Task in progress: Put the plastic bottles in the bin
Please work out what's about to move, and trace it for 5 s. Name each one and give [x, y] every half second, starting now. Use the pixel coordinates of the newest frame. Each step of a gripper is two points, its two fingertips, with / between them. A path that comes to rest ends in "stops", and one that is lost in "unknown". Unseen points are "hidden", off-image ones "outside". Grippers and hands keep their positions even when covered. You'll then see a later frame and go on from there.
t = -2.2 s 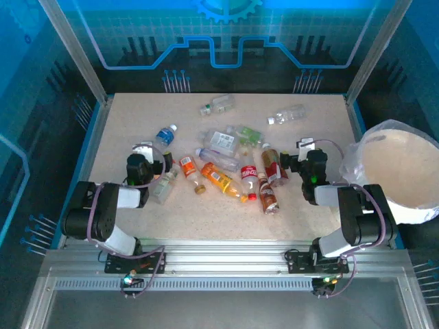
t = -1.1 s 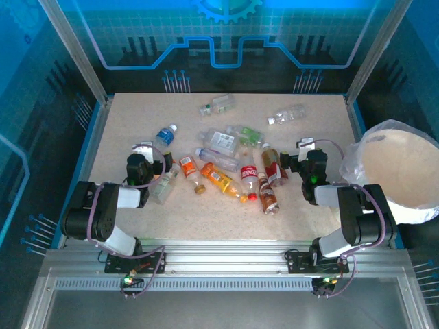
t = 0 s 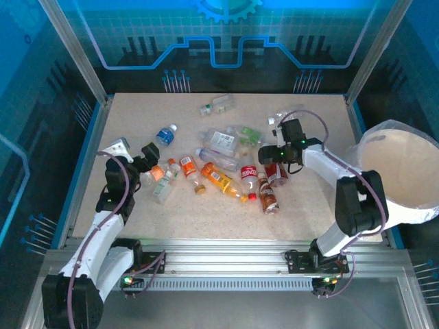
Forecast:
red-label tea bottle: [274, 166] [276, 163] [277, 161] [298, 132] [356, 117] [410, 126] hidden [367, 142] [361, 140] [358, 155] [356, 164]
white bin with plastic liner: [386, 175] [386, 175] [386, 175] [386, 175] [386, 175] [386, 175] [385, 174] [378, 167] [374, 163] [374, 165] [373, 167]
robot's left gripper: [129, 153]/[150, 144] [132, 162]/[152, 150] [133, 160]/[152, 148] [161, 150]/[181, 143] [187, 143]/[208, 140] [186, 141]/[209, 141] [181, 140]/[205, 140] [174, 141]/[199, 141] [168, 144]/[193, 141] [161, 149]/[186, 143] [143, 164]/[164, 151]
robot's right gripper: [263, 157]/[285, 155] [263, 165]/[283, 164] [268, 162]/[283, 160] [279, 131]/[296, 130] [356, 103]/[379, 109] [401, 138]/[419, 154] [372, 148]/[385, 163] [352, 132]/[364, 144] [349, 129]/[361, 141] [346, 136]/[361, 150] [354, 129]/[376, 146]

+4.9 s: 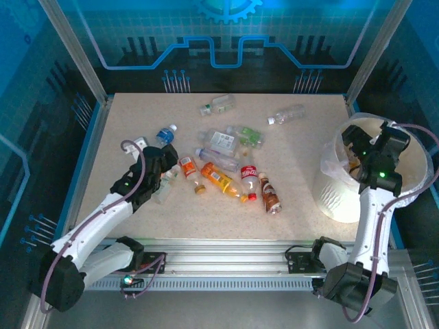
clear bottle with green and white label: [165, 184] [165, 184] [165, 184] [165, 184] hidden [188, 160] [205, 149] [233, 131] [236, 129] [239, 128] [267, 122]
robot's left gripper: [146, 161]/[167, 149] [144, 173]/[163, 158] [145, 185]/[162, 167] [157, 188]/[179, 181] [163, 196]/[179, 194] [173, 185]/[185, 184] [213, 150]/[221, 153] [237, 144]/[238, 149] [238, 143]/[239, 148] [236, 138]/[242, 143] [213, 138]/[229, 142]
robot's right gripper: [352, 132]/[372, 148] [322, 117]/[349, 124] [270, 130]/[294, 120] [272, 129]/[297, 119] [272, 128]/[298, 119] [271, 128]/[296, 119] [253, 135]/[272, 125] [235, 139]/[243, 127] [229, 133]/[232, 127] [232, 130]/[238, 125] [256, 123]/[269, 120]

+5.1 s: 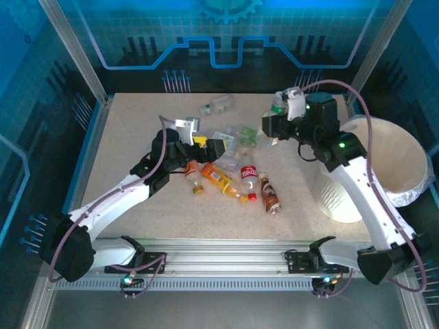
clear bottle with orange cap and label: hidden hidden hidden hidden [156, 173] [156, 173] [156, 173] [156, 173] [156, 173] hidden [162, 166]
robot's left gripper: [206, 139]/[224, 141] [178, 141]/[201, 138] [160, 151]/[182, 141] [149, 162]/[171, 150] [132, 168]/[155, 155] [130, 172]/[151, 159] [129, 175]/[149, 161] [141, 169]/[161, 159] [150, 181]/[171, 175] [152, 183]/[165, 180] [158, 174]/[170, 172]
robot's right gripper: [264, 120]/[278, 116] [331, 114]/[352, 114] [361, 131]/[381, 135] [361, 154]/[379, 158] [354, 165]/[370, 169] [350, 160]/[375, 169] [352, 149]/[383, 162] [335, 134]/[365, 143] [330, 131]/[358, 138] [321, 130]/[349, 134] [288, 133]/[311, 127]

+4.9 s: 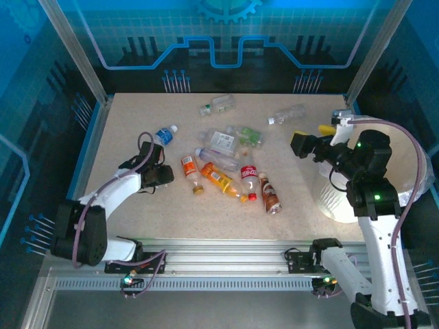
clear bottle with orange cap and label: [158, 171] [180, 147] [197, 141] [214, 138] [226, 136] [231, 134] [269, 125] hidden hidden hidden hidden
robot's left gripper: [156, 179]/[168, 176] [177, 155]/[188, 155] [209, 144]/[219, 151] [221, 144]/[229, 153] [223, 141]/[232, 150] [221, 137]/[237, 152] [214, 135]/[233, 150] [211, 134]/[231, 146] [211, 134]/[231, 144] [214, 131]/[234, 140] [210, 132]/[231, 139]
robot's right gripper: [295, 132]/[319, 127] [267, 131]/[288, 123] [237, 128]/[254, 123] [215, 136]/[229, 132] [217, 136]/[225, 133] [225, 133]/[235, 130] [257, 121]/[271, 117] [321, 112]/[339, 110] [389, 133]/[408, 137] [396, 155]/[412, 161] [386, 163]/[404, 170]

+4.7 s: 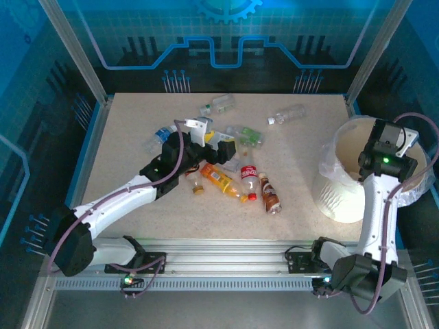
brown coffee bottle: [270, 195] [270, 195] [270, 195] [270, 195] [270, 195] [270, 195] [269, 194] [269, 190] [274, 172] [280, 154] [303, 137]
robot's left gripper: [214, 133]/[234, 140] [203, 132]/[225, 137] [191, 134]/[213, 134] [178, 139]/[201, 135] [167, 144]/[191, 138] [164, 147]/[188, 140] [163, 148]/[187, 141] [167, 150]/[190, 144] [176, 147]/[198, 144] [179, 145]/[200, 143] [179, 145]/[201, 143]
robot's right gripper: [393, 161]/[408, 167] [385, 162]/[405, 171] [373, 151]/[402, 163] [337, 130]/[373, 137] [267, 158]/[295, 151] [259, 197]/[280, 193] [260, 204]/[277, 201] [260, 206]/[273, 203] [264, 196]/[277, 194] [265, 169]/[280, 167] [291, 143]/[309, 140]

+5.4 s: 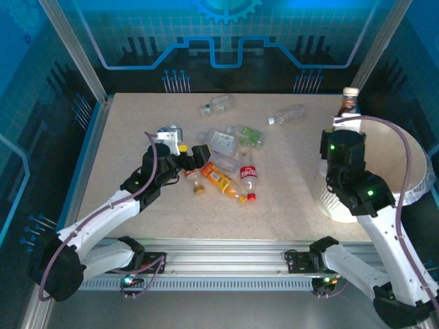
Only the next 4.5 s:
brown coffee bottle: [345, 123] [373, 133] [404, 149] hidden hidden hidden hidden hidden hidden hidden
robot's left gripper: [186, 146]/[207, 146] [193, 145]/[213, 146] [198, 139]/[217, 140] [197, 140]/[217, 141] [193, 141]/[214, 141] [182, 143]/[204, 140] [155, 136]/[178, 127] [139, 135]/[161, 129] [148, 136]/[168, 140] [152, 146]/[166, 151]
robot's right gripper: [333, 131]/[352, 133] [359, 141]/[377, 146] [388, 162]/[405, 170] [374, 166]/[391, 174] [367, 165]/[391, 175] [352, 147]/[384, 159] [310, 129]/[337, 135] [274, 136]/[299, 132] stops

